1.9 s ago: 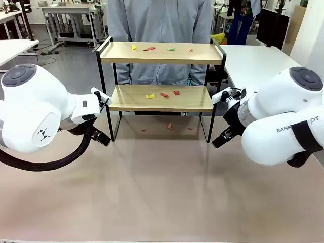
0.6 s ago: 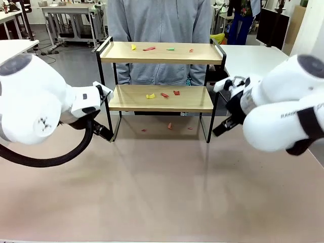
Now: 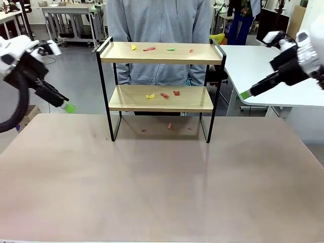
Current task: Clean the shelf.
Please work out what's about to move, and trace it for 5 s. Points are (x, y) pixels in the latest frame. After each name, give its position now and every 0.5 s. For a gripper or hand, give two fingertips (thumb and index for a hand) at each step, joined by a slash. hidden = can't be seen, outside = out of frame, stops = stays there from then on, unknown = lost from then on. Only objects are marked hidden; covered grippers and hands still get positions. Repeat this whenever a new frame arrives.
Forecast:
turquoise microfiber duster: (188, 94) (188, 94) (188, 94) (188, 94) (188, 94) (188, 94) (188, 94) (189, 94) (189, 94) (204, 80) (239, 64)
hand on the right: outside outside outside outside outside outside outside outside outside (212, 80)/(208, 90) (251, 63)/(246, 80)
robot's left gripper: (73, 111)/(68, 102) (62, 110)/(66, 94) (62, 110)/(66, 94) (60, 105)/(64, 91) (52, 95)/(55, 82) (55, 100)/(57, 87) (54, 101)/(58, 89) (46, 94)/(53, 83) stops
robot's right gripper: (253, 90)/(242, 96) (262, 87)/(261, 99) (260, 89)/(260, 100) (267, 84)/(268, 95) (277, 78)/(280, 85) (277, 84)/(281, 92) (276, 88)/(279, 96) (278, 80)/(281, 88) stops

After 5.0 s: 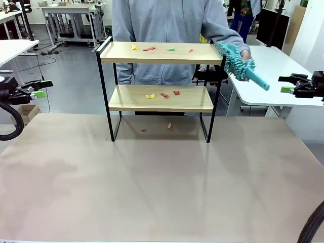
hand on the right: (251, 63)/(246, 80) (252, 62)/(246, 81) (252, 61)/(247, 80) (251, 61)/(246, 80) (249, 61)/(244, 80) (247, 61)/(243, 80) (247, 61)/(242, 80) (247, 61)/(242, 80) (246, 61)/(242, 80) (245, 60)/(242, 80) (243, 60)/(241, 79)
robot's right gripper: (279, 80)/(282, 89) (279, 80)/(282, 89) (279, 80)/(282, 89) (297, 62)/(299, 69) (309, 48)/(303, 54) (288, 55)/(274, 61) (290, 56)/(276, 62) (280, 50)/(262, 57) (267, 71)/(247, 77) (257, 85)/(249, 87) (256, 84)/(254, 84)

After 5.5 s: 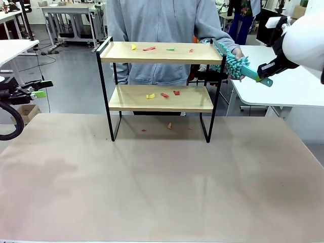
turquoise microfiber duster: (235, 64) (236, 72) (237, 74) (237, 74) (253, 92) (268, 110) (277, 127) (259, 137) (248, 144) stops
hand on the right: (242, 59)/(241, 79) (238, 86)/(233, 95) outside outside outside outside outside outside outside outside outside
robot's right gripper: (260, 80)/(257, 81) (262, 84)/(259, 84) (260, 84)/(257, 85) (260, 84)/(257, 85) (268, 89)/(265, 89) (321, 103)/(318, 104) outside (318, 125)/(320, 128) (304, 128)/(306, 131) (306, 126)/(309, 129) (307, 126)/(309, 129)

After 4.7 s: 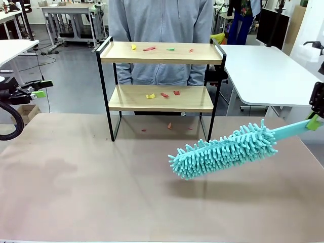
turquoise microfiber duster: (248, 144) (248, 144) (248, 144) (243, 143) (219, 138) (194, 133) (173, 131) (176, 131) (155, 132) (147, 129) (146, 126)
robot's right gripper: (306, 126)/(309, 129) (307, 126)/(309, 129) (307, 126)/(309, 129) (307, 126)/(309, 129) (293, 123)/(295, 125) (242, 128)/(241, 130) (211, 133)/(209, 134) (213, 133)/(210, 134) (179, 143)/(175, 144) (161, 140)/(157, 140) (152, 136)/(148, 136)

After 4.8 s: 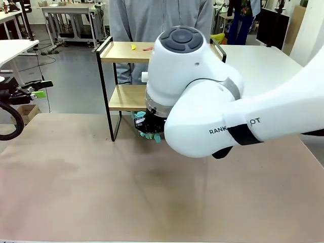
turquoise microfiber duster: (147, 126) (145, 127) (145, 125) (139, 125) (134, 125) (134, 130) (134, 131) (143, 133) (159, 134) (179, 135) (196, 135)
robot's right gripper: (157, 135)/(153, 136) (154, 136)/(150, 136) (150, 136)/(146, 136) (133, 138)/(130, 137) (124, 138)/(121, 137) (124, 145)/(121, 145) (124, 146)/(120, 146) (132, 148)/(128, 147) (158, 152)/(154, 152) (184, 153)/(180, 152) (206, 156)/(203, 155)

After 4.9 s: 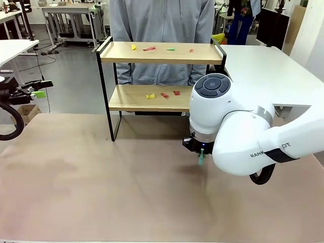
turquoise microfiber duster: (195, 136) (197, 134) (195, 131) (194, 128) (186, 128) (174, 130) (188, 131) (218, 144) (238, 153) (241, 156) (244, 157)
robot's right gripper: (202, 156)/(199, 155) (207, 153)/(203, 152) (204, 148)/(200, 148) (207, 143)/(203, 142) (200, 140)/(197, 140) (202, 141)/(198, 141) (229, 139)/(227, 139) (275, 151)/(274, 152) (304, 159)/(304, 161) stops

